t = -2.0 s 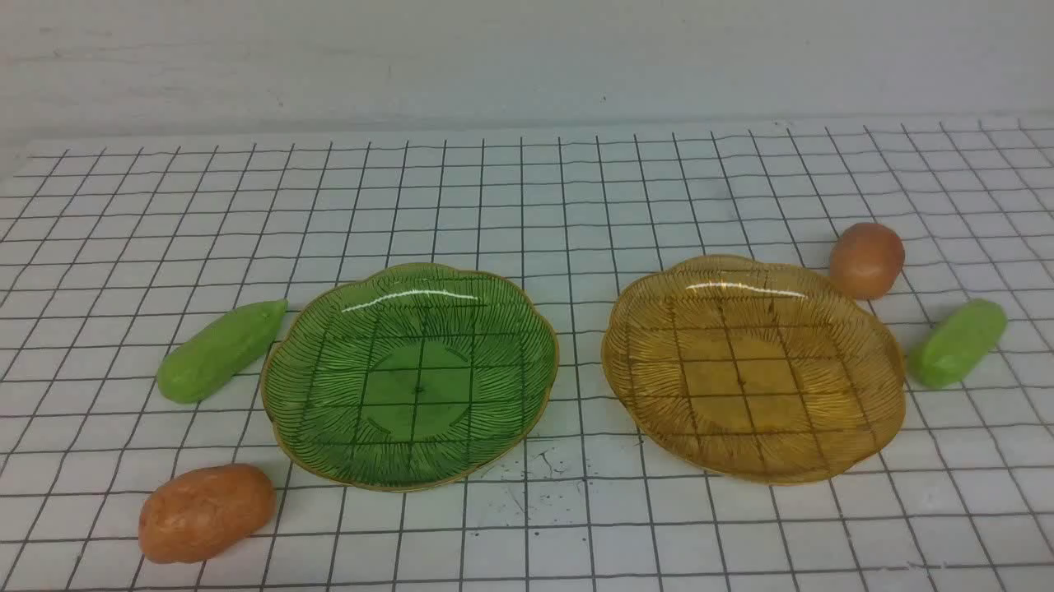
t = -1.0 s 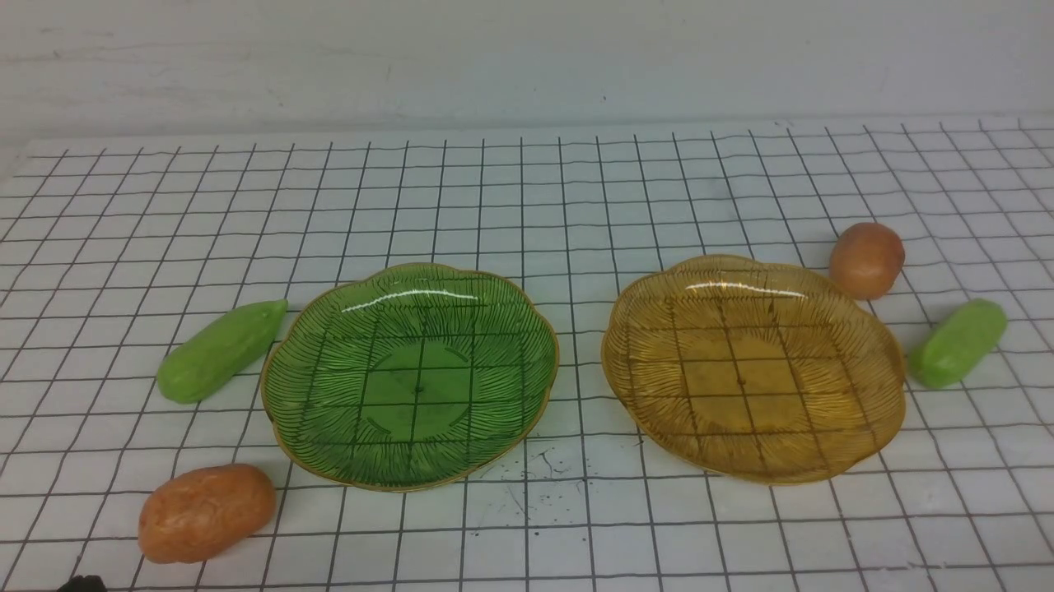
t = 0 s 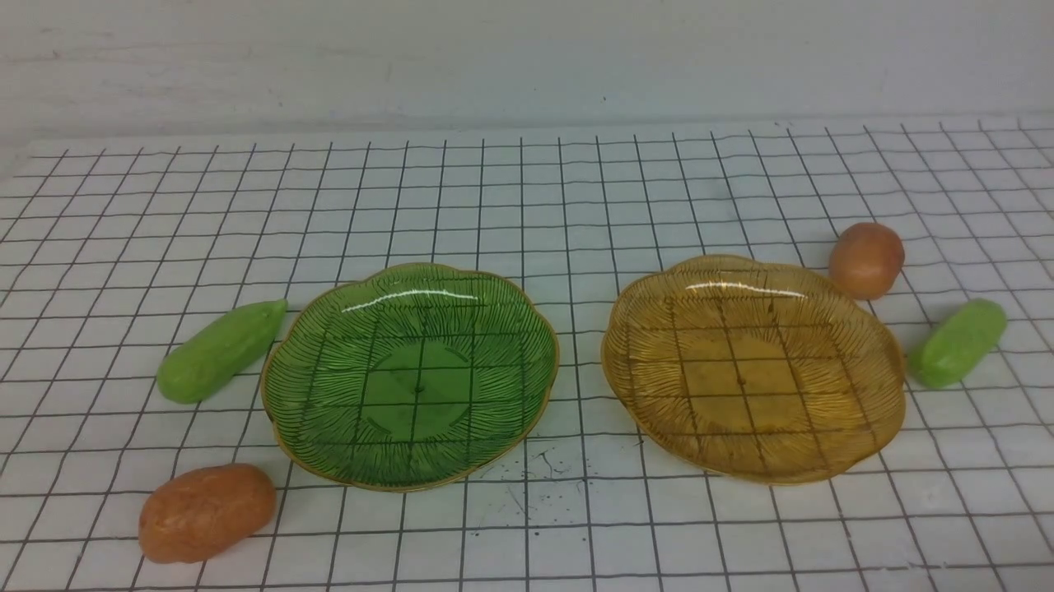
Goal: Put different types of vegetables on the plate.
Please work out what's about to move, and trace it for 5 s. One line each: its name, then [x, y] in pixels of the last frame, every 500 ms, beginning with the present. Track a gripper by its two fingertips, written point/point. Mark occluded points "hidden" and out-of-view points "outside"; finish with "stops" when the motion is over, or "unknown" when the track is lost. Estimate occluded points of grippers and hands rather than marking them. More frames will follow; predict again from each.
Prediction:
large brown potato: [206, 511] [206, 511] [206, 511] [206, 511] [323, 460] [440, 408] [590, 350] [694, 333] [725, 336] [732, 342] [729, 347]
round brown potato: [866, 260] [866, 260] [866, 260] [866, 260] [866, 260] [866, 260] [866, 260] [866, 260] [874, 241] [911, 188] [866, 301]
robot's left gripper: outside [149, 432]/[149, 432] [192, 465]/[194, 467] [192, 455]/[250, 507] [201, 503]/[249, 536] [209, 449]/[273, 481] [581, 318]/[640, 356] [696, 302]/[749, 334] [688, 317]/[754, 356] [499, 106]/[499, 106] [228, 202]/[228, 202]
robot's right gripper: outside outside outside [943, 504]/[943, 504] [965, 461]/[965, 461] [1018, 328]/[1018, 328] [1026, 196]/[1031, 198] [886, 212]/[939, 236] [844, 230]/[894, 259] [897, 99]/[948, 122] [832, 291]/[894, 296]

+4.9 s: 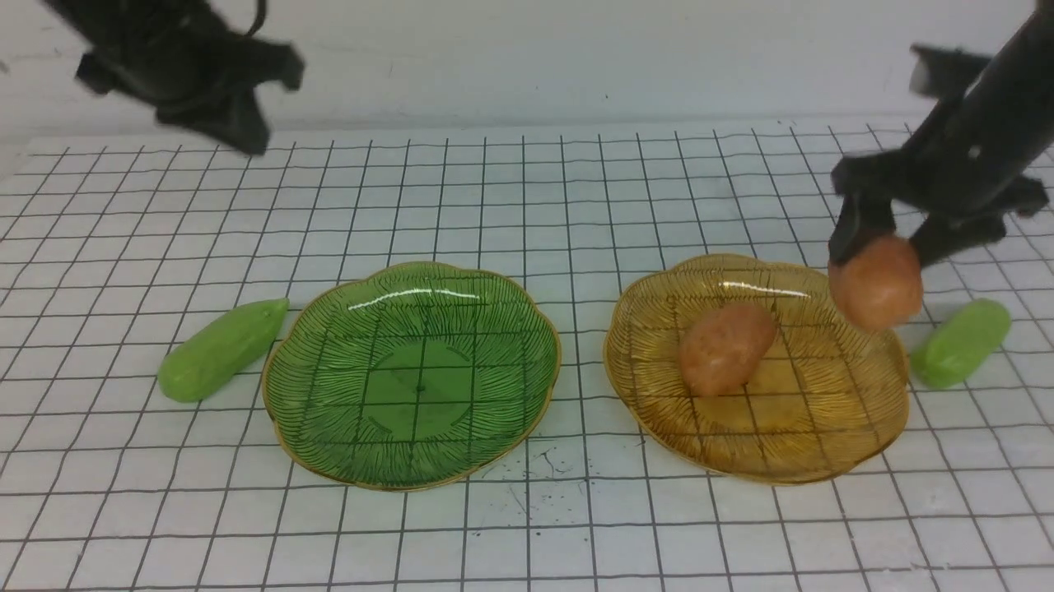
round brown potato: [875, 281] [830, 381] [839, 381] stops
pointed green cucumber: [221, 350] [221, 350] [221, 350] [214, 302] [322, 269] [414, 308] [399, 325] stops
short green cucumber: [960, 342] [960, 342] [960, 342] [960, 342] [960, 342] [959, 341] [978, 289] [692, 209] [490, 310] [481, 370] [479, 381]
robot's left gripper: [252, 155]/[252, 155] [212, 289]/[224, 289] [174, 308]/[239, 329] [198, 349]/[238, 358] [320, 221]/[362, 231] [389, 307]/[438, 331] [371, 225]/[384, 232] [158, 109]/[158, 109] [55, 296]/[55, 296] outside outside
robot's right gripper: [840, 260]/[902, 265] [798, 335]/[868, 344] [807, 276]/[879, 284] [894, 265]/[968, 263] [1038, 267]/outside [951, 327]/[1012, 355] [956, 316]/[1000, 337] [761, 121]/[800, 142] [449, 337]/[491, 342] [500, 207]/[539, 210] outside

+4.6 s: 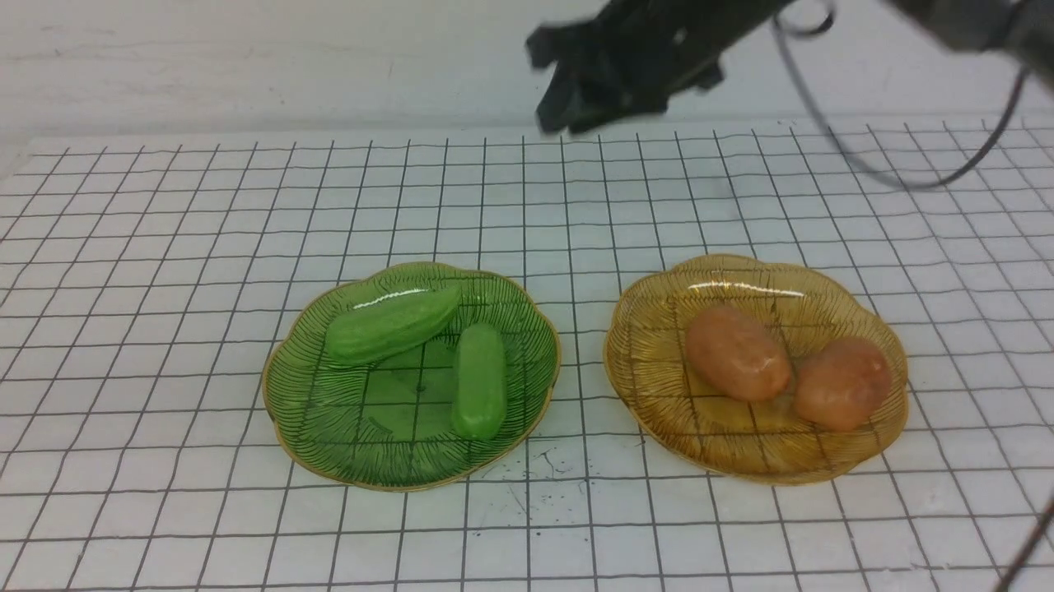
robot's left gripper: outside outside outside outside outside outside [13, 545]/[13, 545] outside stops
robot's right gripper: [544, 109]/[565, 111] outside outside outside outside outside outside outside outside outside outside

